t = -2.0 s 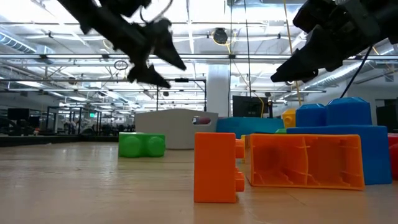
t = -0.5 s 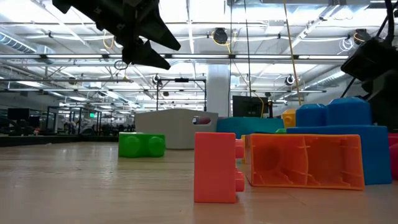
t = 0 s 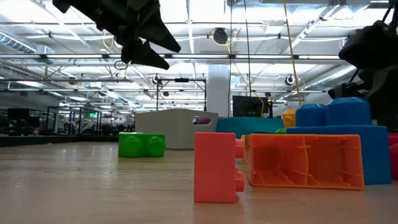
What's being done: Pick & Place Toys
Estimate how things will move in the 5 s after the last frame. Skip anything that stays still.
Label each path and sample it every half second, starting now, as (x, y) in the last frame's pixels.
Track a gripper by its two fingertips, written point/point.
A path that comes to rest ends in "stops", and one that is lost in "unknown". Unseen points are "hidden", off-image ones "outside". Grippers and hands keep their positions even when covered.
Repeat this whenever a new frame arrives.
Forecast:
robot's left gripper: (170, 67)/(181, 50) (170, 67)/(181, 50) (170, 67)/(182, 50) (170, 67)/(181, 50) (169, 67)/(182, 51) (169, 67)/(182, 51) (169, 67)/(181, 51) (169, 67)/(181, 51) (169, 67)/(182, 51) (169, 67)/(182, 51) (174, 78)/(190, 61)
robot's right gripper: (340, 132)/(320, 134) (341, 148)/(330, 144) (340, 151)/(328, 152) (341, 149)/(328, 152) (338, 155)/(326, 153) (325, 171)/(316, 166) (324, 169)/(317, 166) (319, 164)/(313, 162) (320, 164)/(314, 163) (309, 143)/(303, 144) (289, 86)/(283, 89)

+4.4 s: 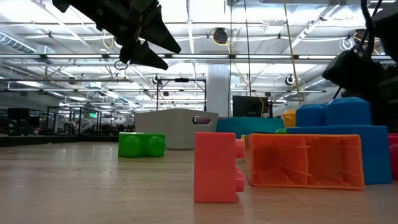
small dark green block: hidden hidden hidden hidden hidden hidden hidden (265, 53) (263, 46) (260, 36) (256, 27)
robot's left gripper: (169, 67)/(181, 51) (172, 73)/(187, 55) (178, 82)/(194, 67) (180, 83)/(195, 67) (180, 83)/(195, 67) (180, 83)/(195, 68) (180, 84)/(195, 68) (181, 81)/(196, 65) (218, 60)/(227, 27) (265, 52)/(273, 3) (282, 39)/(287, 11)
robot's right gripper: (314, 155)/(309, 154) (291, 83)/(284, 87) (305, 148)/(297, 147) (316, 166)/(303, 163) (389, 140)/(370, 143) outside/(392, 166) (397, 169)/(388, 167) (274, 84)/(271, 90) (258, 51)/(253, 54) (251, 48)/(248, 43) (253, 46)/(251, 41)

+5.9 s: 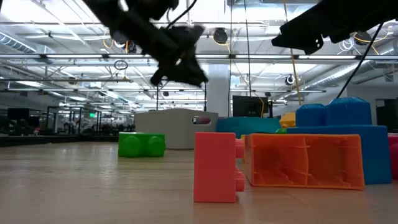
lime green block: (283, 136) (283, 136) (283, 136) (283, 136) (279, 136) (279, 136) (291, 136) hidden hidden hidden hidden
robot's left gripper: (204, 85)/(209, 81) (168, 117)/(185, 111) (181, 108)/(200, 96) (184, 104)/(202, 91) (185, 101)/(203, 89) (186, 103)/(204, 89) stops
robot's right gripper: (278, 43)/(271, 53) (277, 47)/(270, 57) (301, 67)/(287, 80) (305, 126)/(289, 131) (301, 143)/(286, 145) (297, 141)/(282, 139) (324, 145)/(301, 143) (327, 131)/(306, 132) (334, 164)/(311, 159) (335, 137)/(311, 136) (329, 165)/(312, 160)

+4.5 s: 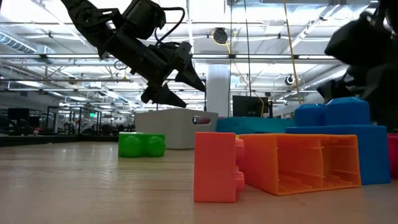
yellow block: hidden hidden hidden hidden (264, 67) (258, 66) (255, 74) (200, 88) (155, 107) hidden hidden
robot's left gripper: (187, 105)/(205, 89) (187, 104)/(206, 89) (187, 104)/(206, 88) (211, 76)/(223, 42) (214, 67)/(227, 29) (251, 85)/(273, 49) (263, 81)/(270, 68) (201, 90)/(207, 88) (158, 112)/(169, 112) (166, 103)/(184, 97) (155, 97)/(168, 78)
robot's right gripper: (335, 140)/(312, 139) (329, 167)/(312, 161) (326, 162)/(318, 160) (282, 100)/(279, 98) (268, 86)/(266, 83) (262, 85)/(261, 82) (264, 90)/(262, 87) stops

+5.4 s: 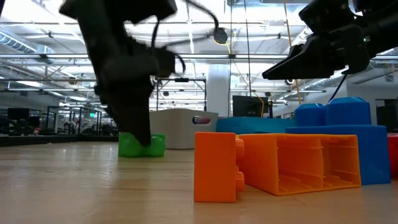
green two-stud block: (142, 145) (141, 144) (167, 57) (169, 98) hidden hidden hidden hidden hidden hidden hidden
small blue block: hidden hidden hidden hidden hidden hidden hidden hidden hidden (374, 88) (304, 71)
robot's left gripper: (140, 144)/(150, 146) (141, 157)/(147, 160) (173, 68)/(180, 63) (170, 103)/(179, 103) (165, 125)/(184, 121) (184, 71)/(194, 57) (191, 27)/(197, 4) (188, 54)/(193, 33) (190, 54)/(196, 33) (188, 57)/(197, 33) (223, 53)/(233, 20)
robot's right gripper: (266, 86)/(262, 85) (266, 87)/(262, 86) (266, 87)/(262, 87) (267, 89)/(263, 88) (267, 90)/(263, 89) (268, 91)/(263, 89) (284, 68)/(272, 76) outside/(364, 104) outside/(371, 175) outside/(385, 142) (293, 76)/(288, 73)

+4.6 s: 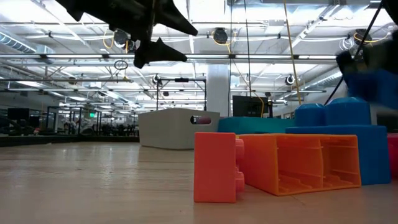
small blue block: (374, 88) (286, 67) (276, 59) (250, 62) (185, 82) hidden hidden hidden hidden hidden hidden
robot's left gripper: (188, 58)/(198, 34) (237, 55)/(247, 20) (277, 63)/(290, 37) (258, 58)/(263, 46) (178, 99)/(185, 94) (163, 115)/(184, 103) (173, 106)/(190, 93) (174, 104)/(191, 90) stops
robot's right gripper: (390, 114)/(367, 114) (287, 78)/(283, 74) (274, 61)/(272, 57) (276, 61)/(273, 60) (289, 55)/(283, 57) (288, 53)/(283, 58) (289, 58)/(284, 63) (291, 58)/(284, 63) (292, 58)/(285, 63) (283, 72)/(279, 76) (293, 124)/(283, 124)

